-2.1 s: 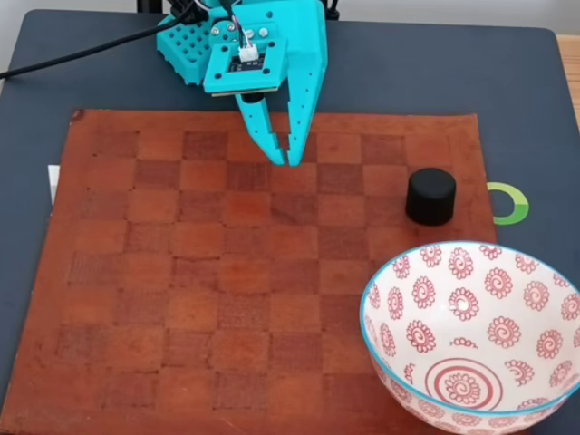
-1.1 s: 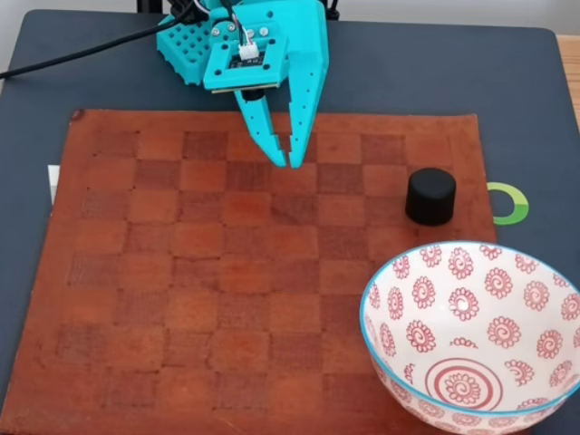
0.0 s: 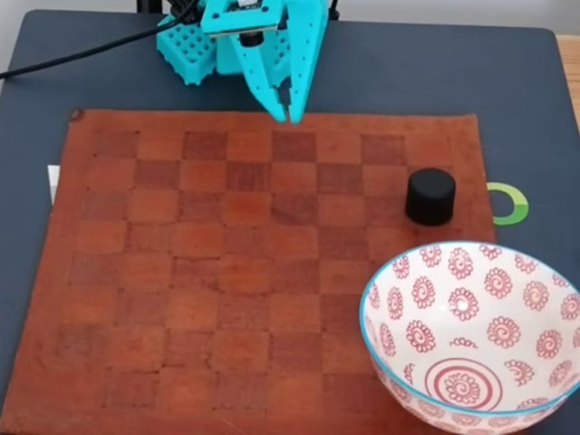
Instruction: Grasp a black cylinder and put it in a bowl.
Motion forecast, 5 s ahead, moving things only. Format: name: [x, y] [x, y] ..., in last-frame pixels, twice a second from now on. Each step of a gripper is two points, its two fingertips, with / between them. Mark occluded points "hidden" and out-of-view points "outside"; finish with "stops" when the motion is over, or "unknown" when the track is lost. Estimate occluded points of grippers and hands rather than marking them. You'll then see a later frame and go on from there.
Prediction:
black cylinder: [430, 196] [430, 196] [430, 196] [430, 196] [430, 196] [430, 196] [430, 196] [429, 190] [425, 176] [420, 124] [417, 98]
turquoise gripper: [281, 121]/[295, 121] [281, 85]/[295, 85] [301, 104]/[317, 105] [387, 127]/[416, 121] [419, 163]/[480, 150] [394, 197]/[473, 185] [384, 204]/[462, 197] [387, 201]/[454, 196] [396, 186]/[451, 183] [392, 135]/[447, 128] [386, 111]/[448, 101]

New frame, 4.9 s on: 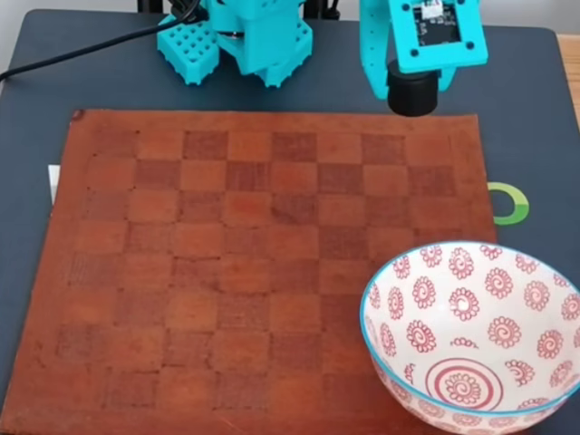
black cylinder: [412, 87] [438, 142] [454, 221] [470, 299] [487, 378] [483, 378] [486, 371] stops
turquoise gripper: [382, 99]/[443, 90] [406, 159]/[469, 146] [406, 201]/[479, 185] [405, 244]/[489, 225] [405, 287]/[499, 265] [450, 262]/[480, 258] [435, 213]/[452, 213] [385, 127]/[402, 127] [345, 95]/[362, 95] [314, 106]/[330, 106] [294, 127]/[310, 127]

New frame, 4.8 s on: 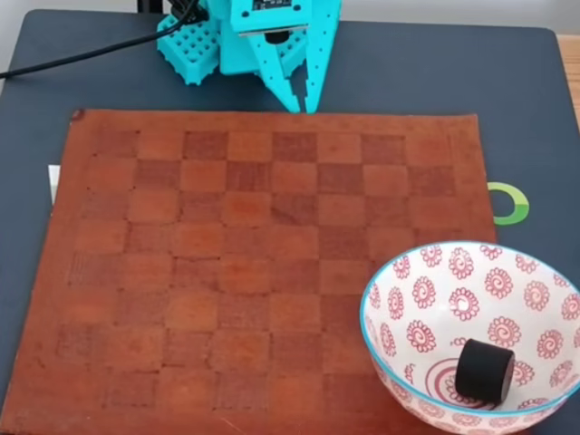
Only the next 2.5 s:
turquoise gripper: [295, 112]/[311, 112] [293, 148]/[308, 148] [273, 160]/[286, 161] [270, 162]/[283, 163] [267, 164]/[280, 166] [264, 166]/[277, 168]

